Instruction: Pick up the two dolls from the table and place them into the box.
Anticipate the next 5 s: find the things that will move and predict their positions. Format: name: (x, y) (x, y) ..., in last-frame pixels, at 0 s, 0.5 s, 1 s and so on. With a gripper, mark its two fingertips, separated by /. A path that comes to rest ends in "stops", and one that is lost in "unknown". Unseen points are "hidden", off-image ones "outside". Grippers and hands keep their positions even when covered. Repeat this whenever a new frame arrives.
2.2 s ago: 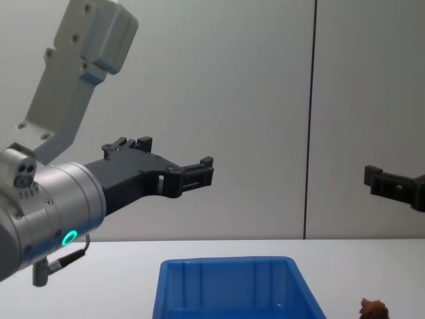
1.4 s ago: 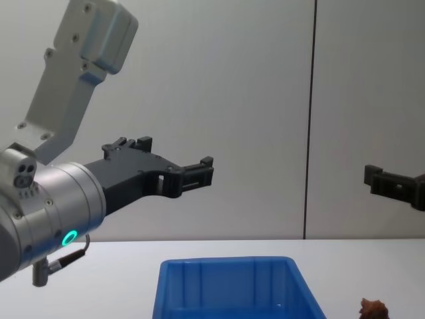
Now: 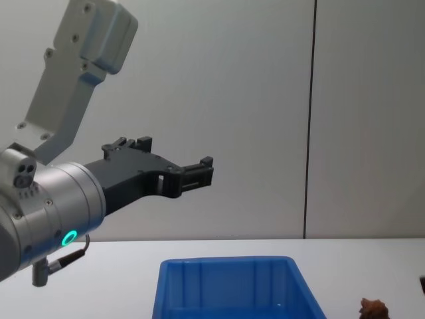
blue ball-shaped toy: hidden hidden hidden hidden hidden (417, 261) (370, 227) (314, 201) (252, 293) hidden hidden
right gripper: (424, 285)/(424, 269) outside outside outside outside (404, 262)/(424, 253) (357, 228)/(378, 220) (301, 200)/(321, 193) (273, 224)/(297, 212) (294, 237)/(321, 222) (325, 247)/(355, 231)

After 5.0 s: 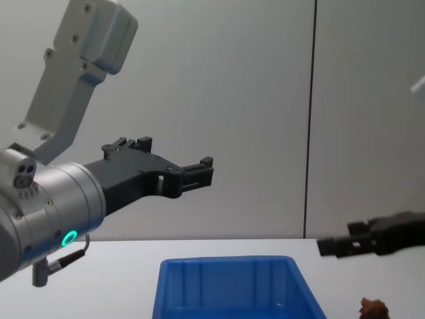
brown toy lion: (375, 314) (375, 314) (375, 314) (375, 314) (370, 305) (351, 295) (310, 280) (272, 271) (242, 283) (236, 286) (236, 286)
left gripper: (146, 146)/(208, 170) (146, 146)/(208, 170) (146, 146)/(208, 170) (146, 146)/(208, 170) (146, 146)/(208, 170) (146, 146)/(208, 170) (146, 146)/(208, 170) (146, 146)/(208, 170) (146, 146)/(208, 170) (142, 150)/(204, 175) (137, 156)/(199, 181)
right gripper: (325, 247)/(355, 231) (347, 285)/(378, 266) (356, 310)/(386, 290) (353, 318)/(375, 308) (346, 301)/(369, 291) (326, 274)/(348, 265) (287, 236)/(306, 227) (256, 209)/(275, 198) (260, 226)/(289, 210) (295, 235)/(326, 216) (338, 242)/(368, 222)

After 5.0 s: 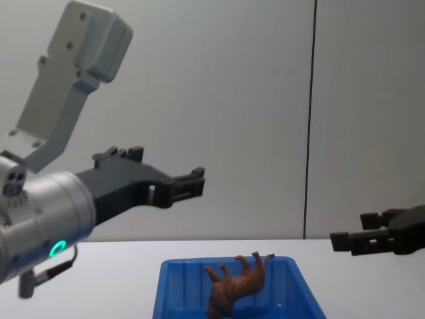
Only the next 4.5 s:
pink toy pig: hidden hidden hidden hidden hidden hidden (104, 288) (125, 292) (161, 299) (196, 305)
left gripper: (137, 156)/(199, 181) (90, 214)/(156, 239) (50, 280)/(119, 298) outside outside outside (80, 311)/(115, 318) (95, 288)/(136, 301) (121, 250)/(172, 271) (147, 211)/(208, 241)
right gripper: (338, 242)/(368, 222) (347, 244)/(376, 223) (350, 245)/(379, 224) stops

